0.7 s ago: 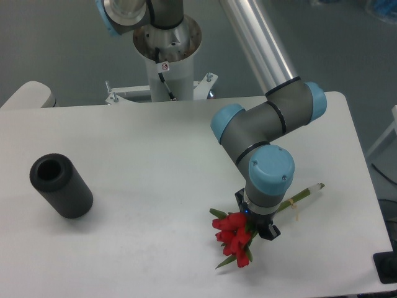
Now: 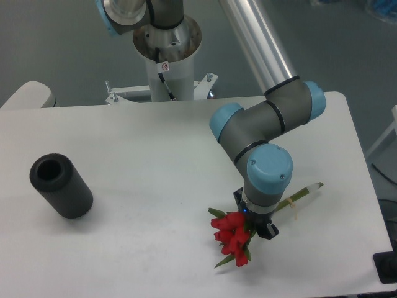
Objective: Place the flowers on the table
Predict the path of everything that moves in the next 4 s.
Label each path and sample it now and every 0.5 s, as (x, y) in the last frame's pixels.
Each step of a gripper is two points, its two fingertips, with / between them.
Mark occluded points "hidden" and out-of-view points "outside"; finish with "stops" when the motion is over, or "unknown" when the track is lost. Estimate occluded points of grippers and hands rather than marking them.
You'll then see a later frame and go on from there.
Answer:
red tulip bouquet: (259, 222) (243, 204) (226, 186) (205, 171) (189, 169) stops
gripper: (255, 228)/(251, 223) (238, 214)/(235, 210) (219, 192)/(217, 187) (197, 174)/(196, 170) (176, 177)/(173, 161) (174, 180)/(169, 150) (195, 193)/(187, 162) (236, 215)/(223, 184) (257, 235)/(242, 203)

